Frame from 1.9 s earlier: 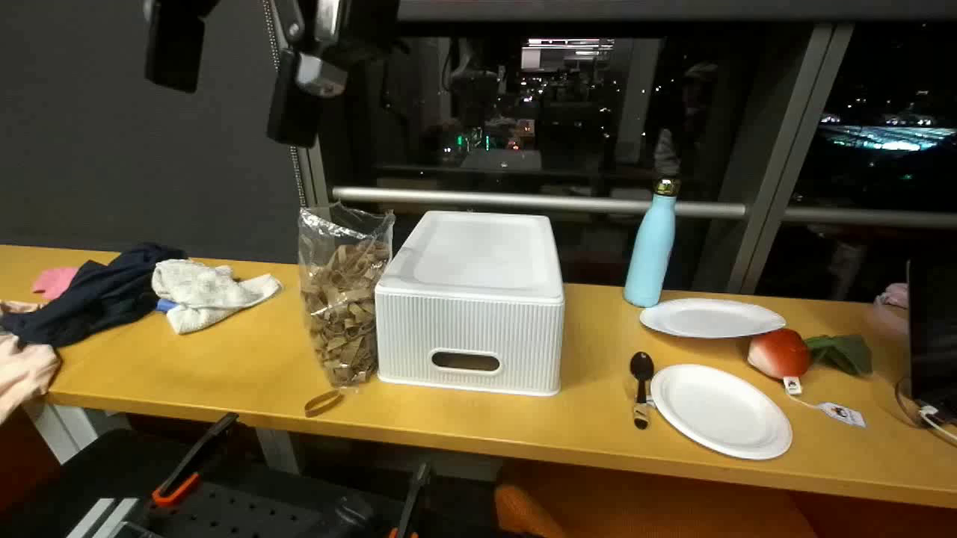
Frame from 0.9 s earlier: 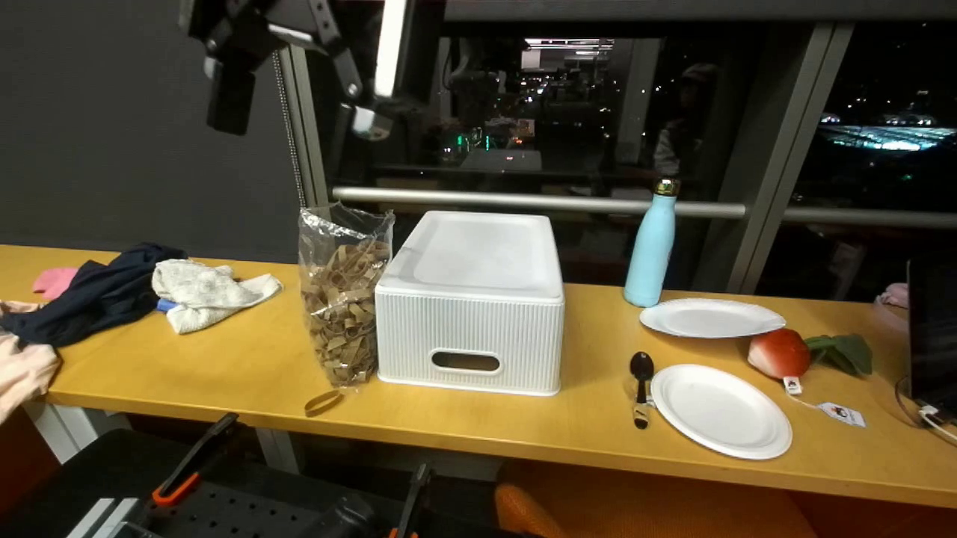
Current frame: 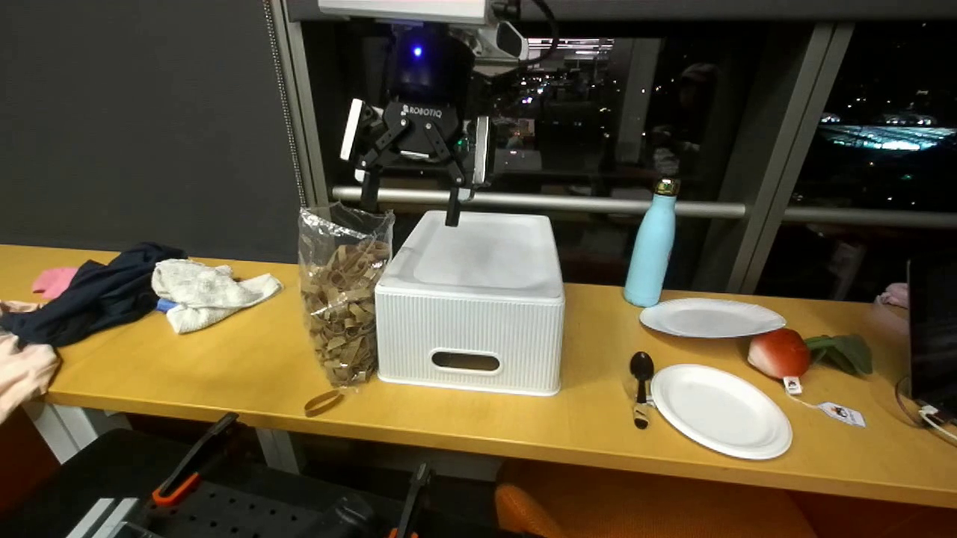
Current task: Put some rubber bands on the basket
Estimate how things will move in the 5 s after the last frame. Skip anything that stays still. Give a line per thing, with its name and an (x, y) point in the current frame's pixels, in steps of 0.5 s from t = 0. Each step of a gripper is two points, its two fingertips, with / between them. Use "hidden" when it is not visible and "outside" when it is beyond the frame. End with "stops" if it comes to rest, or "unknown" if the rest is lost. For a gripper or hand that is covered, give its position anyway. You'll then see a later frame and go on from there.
gripper: (454, 227)/(375, 212) (480, 239)/(410, 235) (458, 232)/(396, 238) (443, 200)/(383, 209) (421, 211)/(396, 214) (398, 208)/(398, 208) (366, 213)/(366, 213) (357, 235)/(357, 235) (367, 250)/(366, 250) (369, 268)/(366, 268) (374, 263)/(343, 269)

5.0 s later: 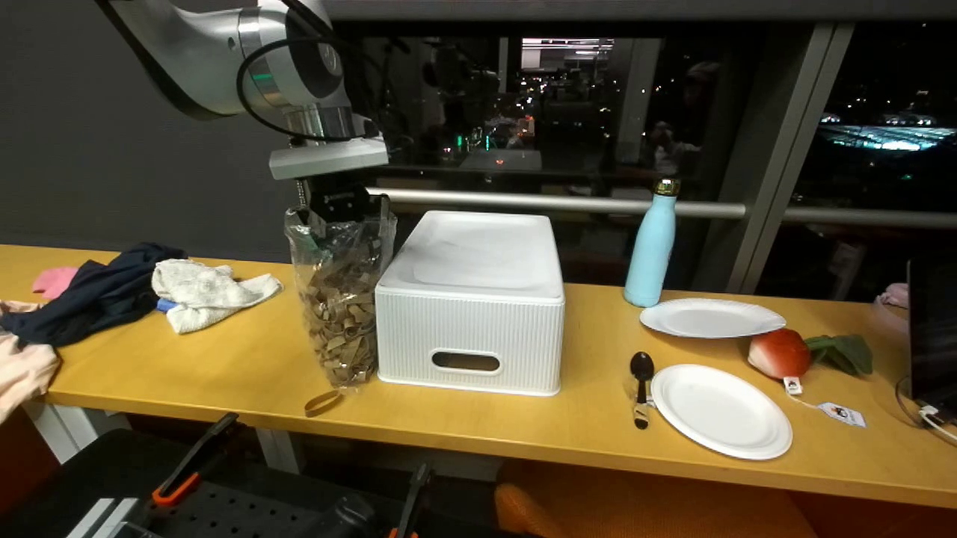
large clump of tan rubber bands: (350, 278) (350, 282) (349, 291) (350, 297) (350, 299) (350, 291) (355, 264) (362, 230) (369, 196) (391, 169) (425, 164)
single tan rubber band: hidden hidden hidden hidden hidden hidden hidden hidden (383, 179) (444, 234) (461, 250)
gripper: (374, 263)/(343, 269) (383, 260)/(328, 271) (383, 271)/(328, 283) (381, 278)/(331, 289) (368, 289)/(349, 292) (362, 283)/(358, 284) (363, 265)/(359, 266) (366, 222)/(362, 223) (375, 189)/(372, 190) (396, 170)/(392, 171) (430, 164)/(427, 165)

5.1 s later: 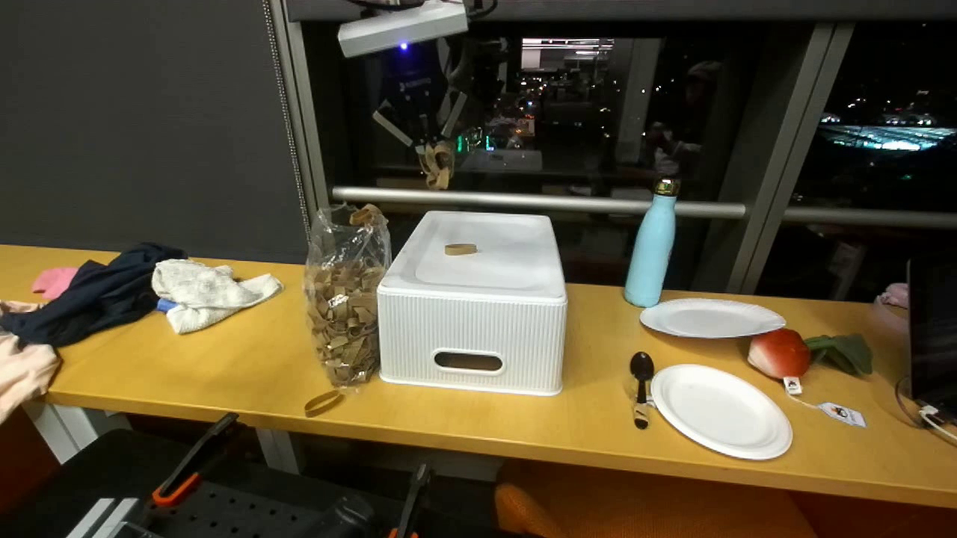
large clump of tan rubber bands: (435, 164) (451, 183) (467, 201) (481, 218) (487, 235) (492, 250) stops
gripper: (440, 167)/(437, 168) (470, 198)/(467, 199) (482, 220)/(478, 220) (490, 220)/(474, 222) (502, 211)/(458, 218) (474, 205)/(423, 211) (451, 191)/(401, 195) (440, 191)/(392, 195) (415, 192)/(368, 195) (398, 195)/(352, 198) (391, 194)/(343, 196)

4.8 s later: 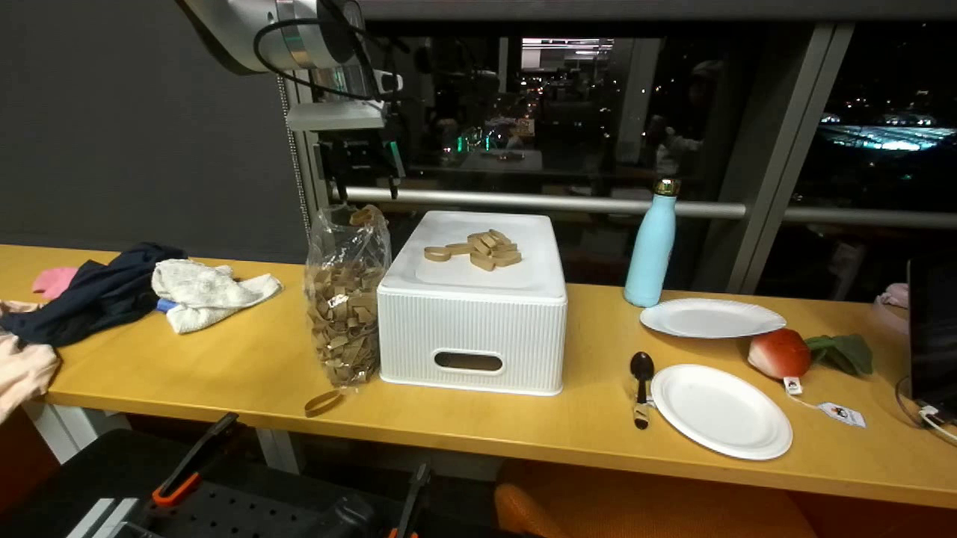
small clump of tan rubber bands: (365, 217) (365, 217) (365, 217) (367, 218) (363, 223) (357, 225) (352, 223) (338, 230) (355, 213) (430, 174) (481, 183)
gripper: (394, 197)/(347, 199) (391, 196)/(343, 196) (399, 208)/(350, 207) (394, 217)/(356, 216) (379, 227)/(367, 227) (362, 230)/(360, 230) (365, 217)/(363, 217) (340, 235)/(338, 235) (348, 215)/(346, 215) (446, 163)/(443, 164) (492, 178)/(490, 179)

